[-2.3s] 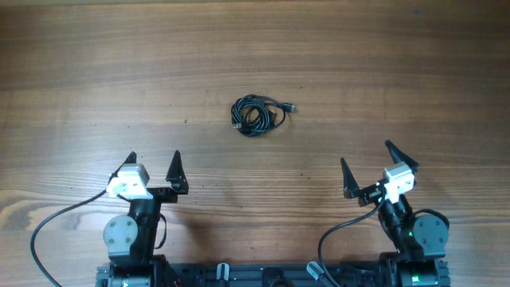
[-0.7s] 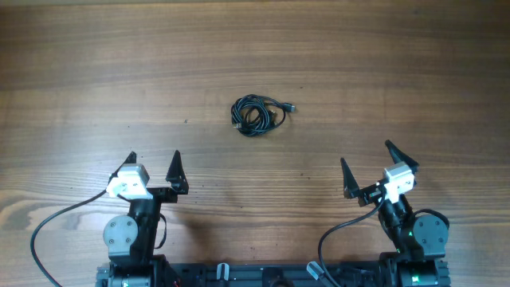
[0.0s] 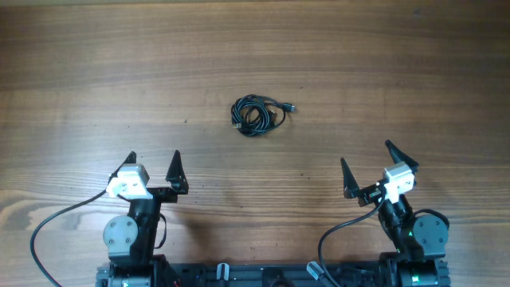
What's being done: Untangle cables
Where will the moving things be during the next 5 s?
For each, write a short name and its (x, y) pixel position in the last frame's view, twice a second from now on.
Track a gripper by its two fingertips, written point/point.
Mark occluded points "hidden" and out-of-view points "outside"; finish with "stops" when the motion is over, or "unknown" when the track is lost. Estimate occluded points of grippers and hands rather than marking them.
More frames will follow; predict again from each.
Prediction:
robot's left gripper: (135, 153)/(176, 152) (133, 150)/(175, 149) (133, 133)/(175, 134) (135, 111)/(177, 111) (132, 84)/(175, 82) (136, 54)/(178, 48) (195, 59)/(230, 56) (214, 88)/(238, 83) (227, 103)/(242, 101) (231, 107)/(247, 106) (238, 108)/(239, 108)
robot's right gripper: (343, 159)/(384, 142) (343, 159)/(385, 141) (344, 158)/(386, 138) (343, 142)/(385, 121) (339, 111)/(379, 90) (324, 81)/(356, 65) (316, 67)/(342, 66) (315, 69)/(342, 72) (318, 69)/(345, 74) stops

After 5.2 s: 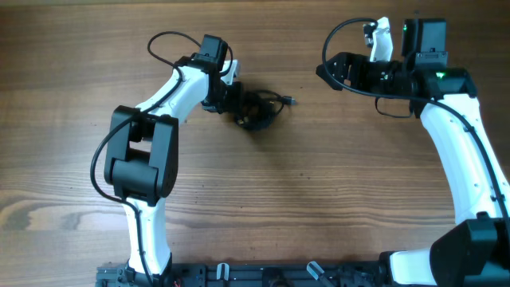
black cable bundle: (258, 109) (263, 72) (255, 57) (243, 62) (249, 66) (254, 69) (258, 71) (258, 72) (260, 71) (267, 76) (273, 81)
robot's left gripper: (239, 108)/(240, 108) (242, 70)/(243, 70) (230, 57)/(231, 57) (216, 72)/(217, 71) (230, 81)/(230, 79) (235, 82)/(235, 80) (242, 84)/(243, 83) (238, 84)/(239, 82) (239, 84)/(240, 82) (249, 89)/(250, 87) (259, 90)/(260, 88)
robot's right gripper: (318, 71)/(345, 75) (317, 71)/(345, 76) (287, 72)/(307, 73) (262, 83)/(264, 83) (254, 79)/(254, 79) (255, 74)/(255, 75) (258, 71)/(258, 71) (251, 68)/(252, 68) (255, 77)/(255, 77) (260, 73)/(260, 73) (262, 77)/(262, 77)

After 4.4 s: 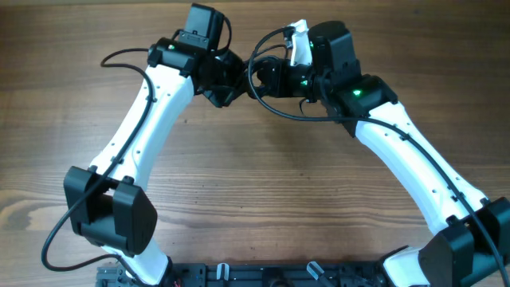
black cable bundle: (266, 75) (272, 80) (268, 74) (261, 66) (261, 62) (262, 58) (256, 57) (255, 53) (253, 54) (255, 56) (258, 58)
robot's left gripper: (247, 87)/(248, 86) (258, 90)/(259, 89) (248, 81)/(249, 80) (243, 78)/(244, 77) (253, 79)/(253, 77) (250, 70)/(250, 68) (240, 69)/(241, 67) (234, 57)/(235, 57) (234, 59)/(235, 58) (238, 62)/(239, 62) (245, 67)/(246, 66)
robot's right gripper: (259, 74)/(259, 74) (262, 77)/(263, 77) (279, 60)/(279, 60) (292, 54)/(298, 56) (280, 61)/(294, 66) (280, 58)/(295, 63) (280, 60)/(295, 65) (285, 62)/(293, 63) (269, 78)/(270, 78) (267, 79)/(268, 79) (266, 74)/(267, 74)

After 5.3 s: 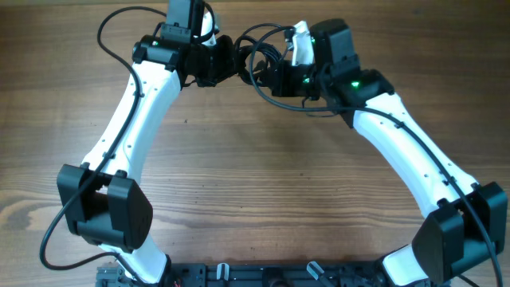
black cable bundle: (260, 59) (259, 59) (260, 62) (268, 70) (274, 72) (274, 80) (285, 93) (288, 98) (288, 101) (290, 98) (302, 97)
robot's left gripper: (241, 66)/(242, 65) (240, 68)/(241, 68) (241, 69)/(242, 69) (258, 77)/(259, 77) (257, 74)/(259, 74) (257, 76)/(258, 77) (271, 84)/(272, 85) (274, 93)/(275, 94) (274, 93)/(275, 94) (275, 92)/(275, 93) (284, 86)/(285, 87)
robot's right gripper: (259, 78)/(260, 78) (257, 87)/(257, 87) (266, 77)/(266, 77) (268, 74)/(268, 74) (280, 58)/(283, 59) (286, 55)/(304, 56) (292, 77)/(308, 71) (290, 78)/(302, 74) (290, 80)/(298, 76) (292, 77)/(292, 77) (313, 63)/(313, 62)

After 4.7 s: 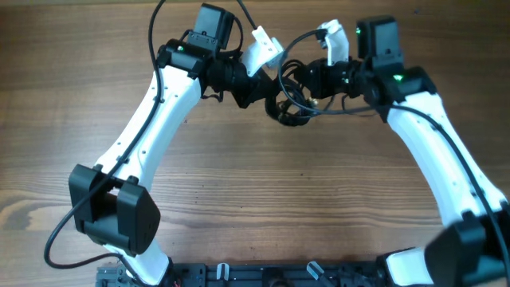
black cable bundle: (292, 96) (308, 98) (306, 101) (299, 102) (296, 102) (299, 102) (303, 103) (308, 114) (312, 118) (303, 83) (301, 82)
robot's left gripper: (276, 90)/(277, 91) (289, 89)/(290, 90) (286, 93)/(287, 94) (278, 96)/(279, 96) (278, 94)/(279, 94) (280, 96)/(281, 96) (282, 99)/(283, 99) (287, 115)/(288, 115) (292, 111)/(293, 112) (282, 84)/(283, 84) (281, 83)/(282, 83)
robot's right gripper: (297, 73)/(298, 73) (321, 60)/(321, 60) (325, 59)/(326, 59) (310, 72)/(319, 72) (306, 84)/(312, 83) (307, 61)/(308, 61) (292, 40)/(292, 40) (302, 25)/(322, 22) (330, 49)/(358, 54) (339, 61)/(366, 72) (323, 77)/(342, 86)

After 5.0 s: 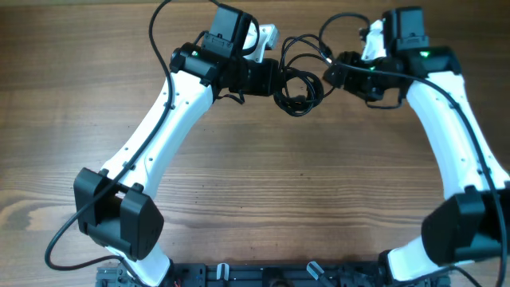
black cable bundle: (301, 82) (294, 80) (298, 79) (308, 78) (307, 82) (308, 95) (307, 78) (307, 61) (306, 48) (305, 53) (303, 54)
robot's left gripper: (281, 83)/(282, 83) (274, 81)/(276, 81) (270, 76)/(271, 76) (280, 79)/(281, 79) (280, 82)/(281, 82) (283, 94)/(284, 95) (298, 51)/(299, 51) (290, 44)/(291, 44) (287, 49)/(288, 49) stops
robot's right gripper: (323, 77)/(342, 86) (328, 81)/(329, 82) (338, 53)/(339, 53) (373, 30)/(373, 30) (379, 24)/(379, 25) (378, 31)/(404, 54) (339, 53)/(362, 67) (336, 43)/(356, 57) (317, 47)/(338, 59) (324, 49)/(353, 54) (304, 55)/(330, 47)

